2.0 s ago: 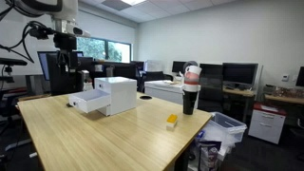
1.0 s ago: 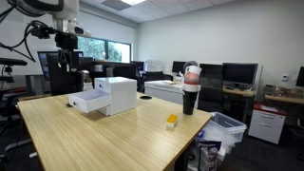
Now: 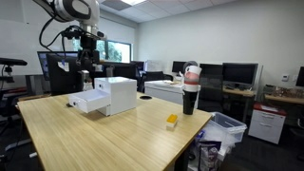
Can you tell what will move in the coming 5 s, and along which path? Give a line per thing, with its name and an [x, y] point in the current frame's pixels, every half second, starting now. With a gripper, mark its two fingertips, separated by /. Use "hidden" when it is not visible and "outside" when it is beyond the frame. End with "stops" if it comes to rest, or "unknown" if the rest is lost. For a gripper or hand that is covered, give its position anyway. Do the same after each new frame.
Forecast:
gripper: [93, 71]/[83, 69] [95, 72]/[85, 70] [91, 78]/[82, 77] [87, 85]/[80, 83] [88, 90]/[82, 87] [88, 90]/[82, 87] [88, 91]/[81, 89] [88, 93]/[83, 91] [89, 95]/[85, 91] [81, 99]/[77, 95] [79, 99]/[75, 95]

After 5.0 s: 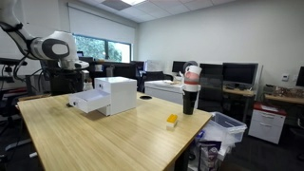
gripper: [79, 99]/[75, 95] [77, 102]/[73, 98] [75, 104]/[73, 100] [74, 105]/[72, 101] [73, 107]/[71, 102] [73, 106]/[71, 102] [75, 107]/[72, 102] [76, 106]/[73, 102] [76, 105]/[75, 104] [72, 106]/[71, 105] [70, 104]/[69, 104]

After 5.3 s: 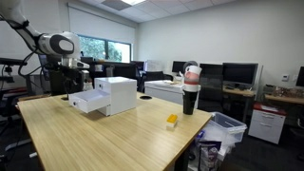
black spatula with wooden handle: [72, 98] [70, 94] [66, 92] [67, 89] [69, 88] [71, 87] [73, 85] stops
gripper: [71, 100]/[70, 99] [69, 95]/[68, 95] [65, 93]/[64, 93] [66, 90]/[64, 89] [69, 87]/[67, 87] [70, 86]/[69, 86] [72, 84]/[70, 84] [72, 83]/[71, 83] stops

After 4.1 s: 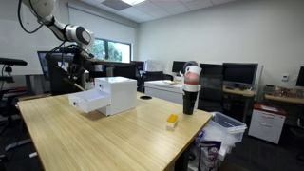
black spatula with wooden handle: [74, 84] [74, 84] [74, 84] [75, 83] [76, 82] [77, 82] [75, 89] [72, 98] [71, 103] stops
gripper: [73, 83]/[71, 82] [73, 82]/[71, 82] [74, 82]/[71, 82] [74, 81]/[73, 81] [75, 80]/[73, 80] [77, 79]/[75, 78] [79, 78]/[76, 78] [81, 79]/[76, 78] [79, 86]/[69, 85] [73, 94]/[61, 93] [66, 101]/[54, 100]

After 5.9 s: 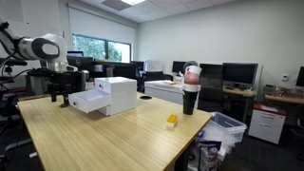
black spatula with wooden handle: [71, 103] [71, 103] [71, 103] [70, 103] [70, 103] [66, 97] [61, 91] [58, 81] [61, 71] [69, 68] [74, 68]
gripper: [66, 103]/[55, 102] [66, 104]/[55, 102] [66, 105]/[57, 103] [66, 106]/[59, 105] [67, 107]/[61, 105] [65, 106]/[64, 106] [54, 96]/[54, 96] [47, 77]/[47, 77] [50, 67]/[49, 67] [60, 64]/[59, 64] [67, 62]/[66, 62]

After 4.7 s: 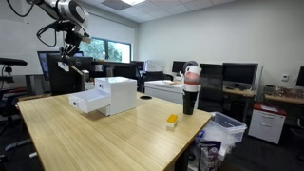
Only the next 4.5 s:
black spatula with wooden handle: [73, 67] [75, 69] [77, 70] [79, 71] stops
gripper: [64, 62]/[64, 62] [69, 63]/[68, 63] [71, 64]/[70, 64] [73, 64]/[72, 64] [74, 65]/[73, 65] [75, 66]/[74, 66] [75, 65]/[74, 65] [73, 63]/[72, 63] [74, 63]/[73, 63] [75, 64]/[74, 64]

